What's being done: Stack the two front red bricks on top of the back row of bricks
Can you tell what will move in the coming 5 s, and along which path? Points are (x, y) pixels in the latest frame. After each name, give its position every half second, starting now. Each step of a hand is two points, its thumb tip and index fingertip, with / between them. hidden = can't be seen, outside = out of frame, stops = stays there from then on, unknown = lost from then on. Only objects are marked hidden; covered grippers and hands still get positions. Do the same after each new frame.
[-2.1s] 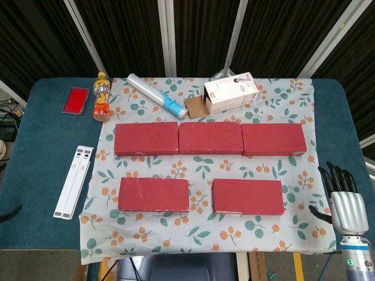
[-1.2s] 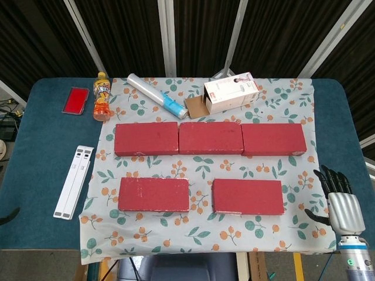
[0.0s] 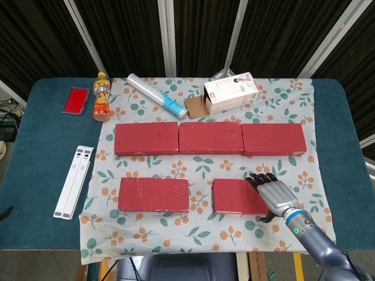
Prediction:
red brick with chipped edge: (248, 197) (248, 197) (248, 196) (247, 196) (248, 194) (252, 185) (258, 160) (243, 138) (234, 131) stops
left robot hand: (12, 207)/(0, 166) (12, 206)/(0, 165) (13, 205)/(0, 164) (14, 205)/(0, 164) (15, 205)/(0, 164) (15, 205)/(0, 163) (11, 201)/(0, 159) (10, 199)/(0, 157) stops
right robot hand: (261, 220)/(246, 179) (252, 218)/(241, 178) (248, 218)/(239, 178) (245, 215)/(236, 175) (244, 213)/(236, 175) (248, 204)/(240, 165) (253, 178)/(246, 138) (238, 155)/(230, 118) (229, 146)/(220, 111) stops

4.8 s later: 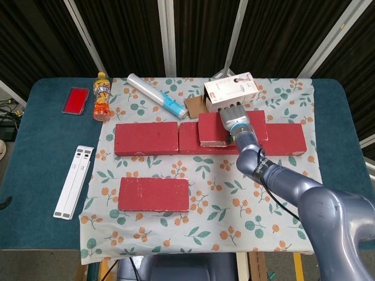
red brick with chipped edge: (233, 129) (235, 131) (236, 132) (236, 132) (238, 132) (239, 133) stops
left robot hand: (11, 197)/(0, 156) (13, 197)/(0, 156) (13, 198)/(0, 156) (13, 198)/(0, 156) (13, 198)/(0, 156) (13, 198)/(0, 156) (13, 198)/(0, 156) (13, 196)/(0, 155) (16, 195)/(0, 152) (36, 190)/(27, 145) (78, 188)/(84, 142)
right robot hand: (229, 143)/(219, 109) (230, 145)/(222, 111) (232, 146)/(223, 112) (232, 146)/(224, 112) (234, 147)/(225, 113) (236, 148)/(227, 114) (237, 147)/(227, 113) (238, 139)/(232, 103) (286, 158)/(293, 117) (312, 194)/(326, 152) (314, 213)/(333, 174)

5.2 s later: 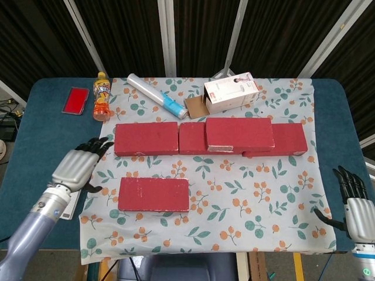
scuffed red brick: (154, 194) (154, 194) (154, 194) (154, 194) (154, 194) (155, 194) (155, 194) (155, 194) (154, 193) (154, 186) (159, 159)
left robot hand: (101, 188)/(112, 143) (125, 203)/(140, 162) (135, 212)/(151, 173) (140, 213)/(157, 175) (143, 211)/(157, 172) (142, 211)/(156, 172) (143, 213)/(157, 174) (144, 213)/(158, 174) (144, 211)/(157, 174) (145, 204)/(158, 167) (149, 179)/(159, 139)
right robot hand: (315, 210)/(334, 170) (309, 215)/(321, 174) (306, 216)/(317, 175) (307, 215)/(319, 174) (308, 215)/(322, 173) (310, 214)/(325, 172) (311, 214)/(326, 172) (312, 213)/(327, 171) (311, 213)/(326, 171) (311, 212)/(327, 171) (313, 209)/(329, 169)

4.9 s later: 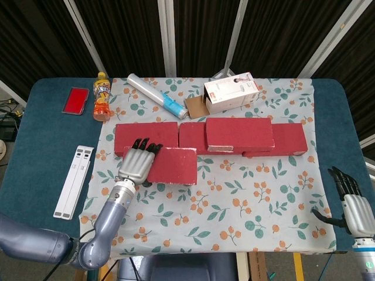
scuffed red brick: (160, 166) (154, 133) (158, 128) (164, 130) (172, 132) (170, 132) (173, 133) stops
left robot hand: (149, 185)/(161, 146) (145, 155)/(151, 114) (151, 147)/(156, 109) (156, 146)/(165, 110) (163, 148)/(173, 113) (162, 148)/(171, 113) (165, 149)/(174, 114) stops

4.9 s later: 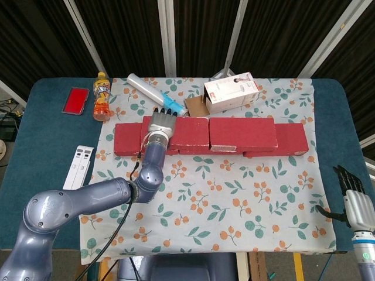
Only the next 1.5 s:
left robot hand: (166, 149)/(176, 113) (162, 145)/(172, 107) (125, 153)/(137, 110) (70, 172)/(69, 126)
right robot hand: (316, 206)/(333, 167) (316, 206)/(333, 168) (314, 208)/(328, 169) (313, 209)/(326, 170)

